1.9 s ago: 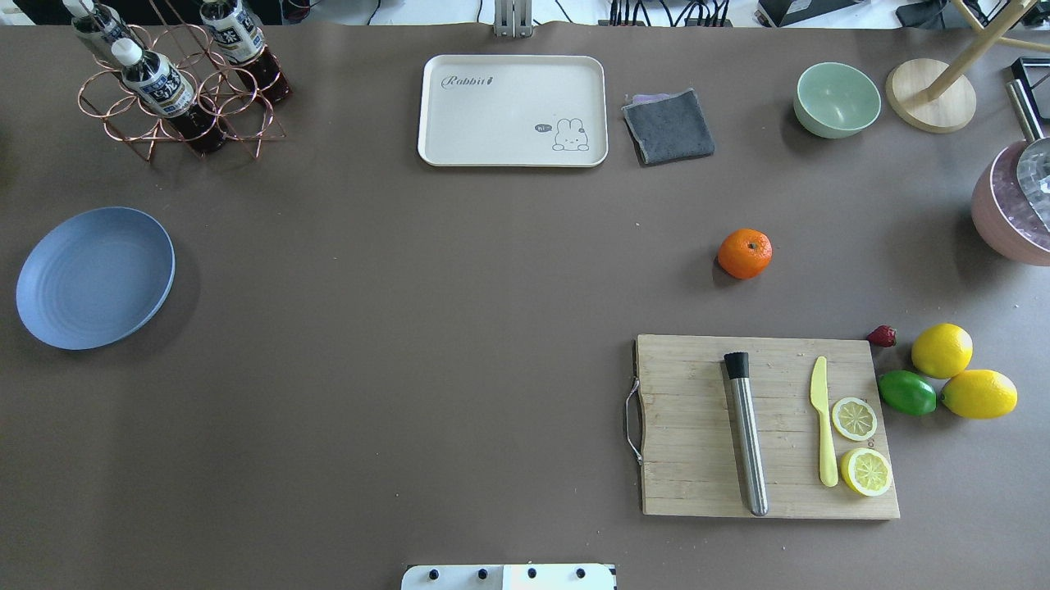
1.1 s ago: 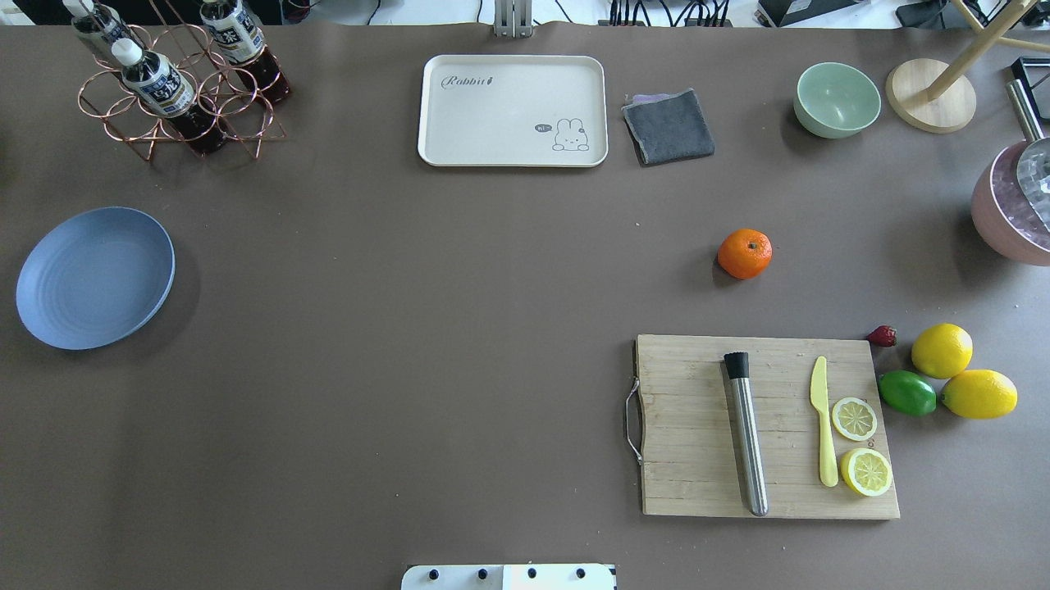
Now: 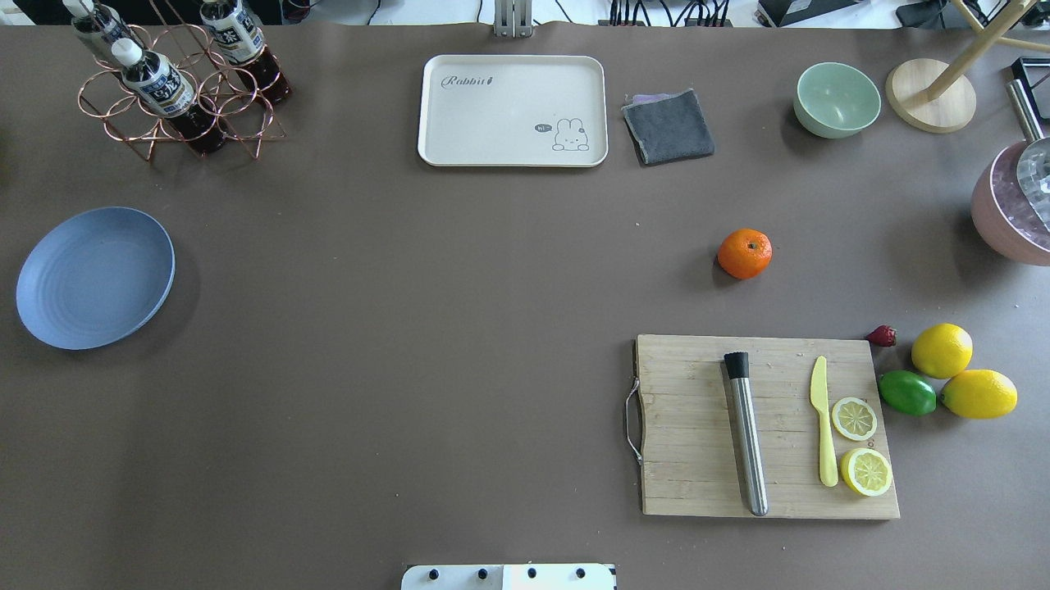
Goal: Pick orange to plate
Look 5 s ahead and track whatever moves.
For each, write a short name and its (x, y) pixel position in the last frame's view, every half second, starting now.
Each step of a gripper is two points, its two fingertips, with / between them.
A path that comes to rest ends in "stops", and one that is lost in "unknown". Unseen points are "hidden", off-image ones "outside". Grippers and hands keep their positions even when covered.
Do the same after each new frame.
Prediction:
blue plate: (95, 277) (95, 277) (95, 277) (95, 277) (95, 277) (95, 277) (95, 277) (95, 277) (105, 277) (193, 238) (383, 239)
robot's left gripper: outside outside outside outside outside outside/(42, 260) (5, 262)/(47, 268) (23, 270)/(55, 275) (51, 264)/(59, 264) (147, 218)/(150, 217) (320, 241)/(322, 240)
robot's right gripper: outside outside outside outside outside outside outside outside outside outside (951, 204)/(1006, 198)

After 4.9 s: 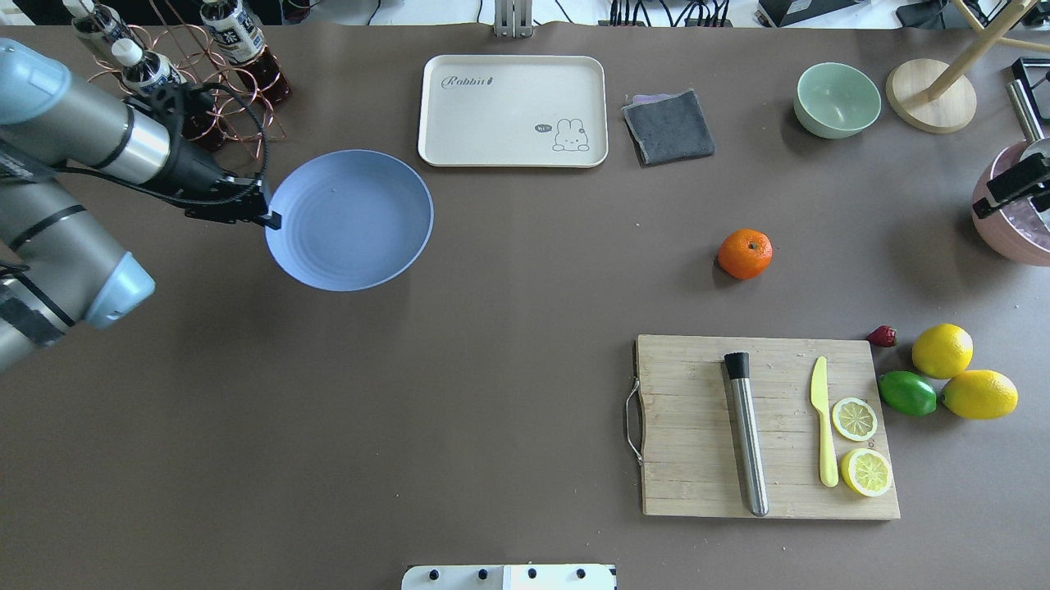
blue plate: (349, 220) (462, 283) (498, 314) stops
orange: (745, 252) (745, 252) (745, 252) (745, 252) (745, 252) (718, 259) (622, 281) (533, 302) (504, 328) stops
robot's left gripper: (273, 225)/(275, 225) (391, 288)/(394, 288) (429, 327)/(432, 327) (427, 330)/(430, 329) (425, 331)/(428, 330) (404, 314)/(439, 307) (324, 266)/(374, 255) (288, 254)/(337, 246) (278, 257)/(326, 250) (275, 259)/(323, 252) (245, 243)/(295, 236)
robot's right gripper: (982, 213)/(1036, 207) (887, 193)/(945, 189) (805, 212)/(864, 207) (745, 243)/(802, 238) (727, 255)/(780, 249) (711, 247)/(754, 244) (606, 244)/(653, 251) (500, 305)/(549, 314) (482, 326)/(530, 333) (484, 327)/(534, 334) (508, 297)/(569, 308)

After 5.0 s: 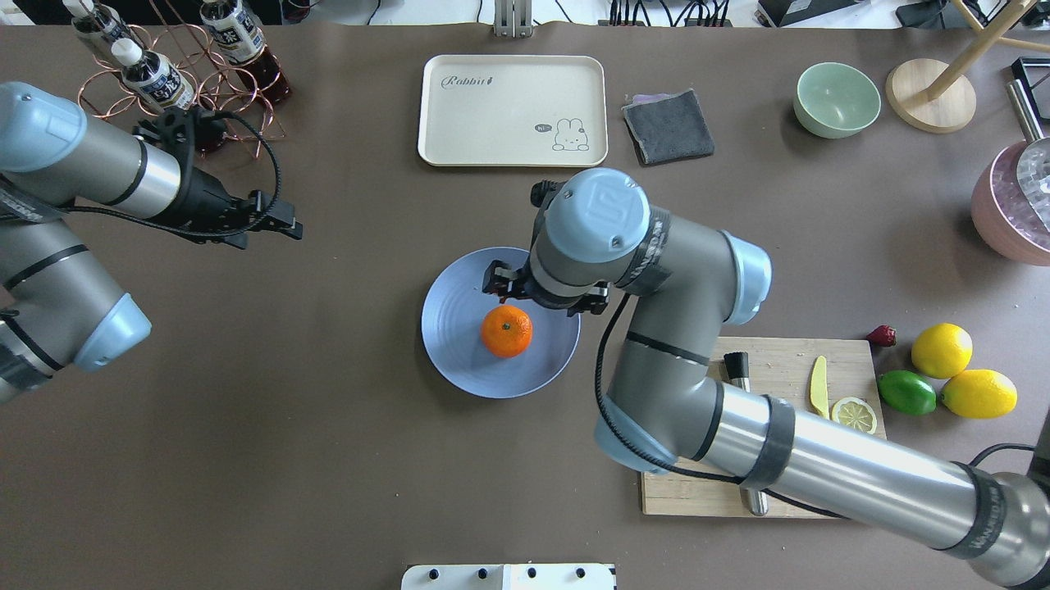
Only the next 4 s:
robot's left gripper: (247, 244)/(297, 236) (77, 204)/(129, 201) outside outside outside outside outside outside outside
robot's right gripper: (506, 298)/(567, 310) (690, 223)/(751, 227) (928, 214)/(987, 206) outside outside outside stops

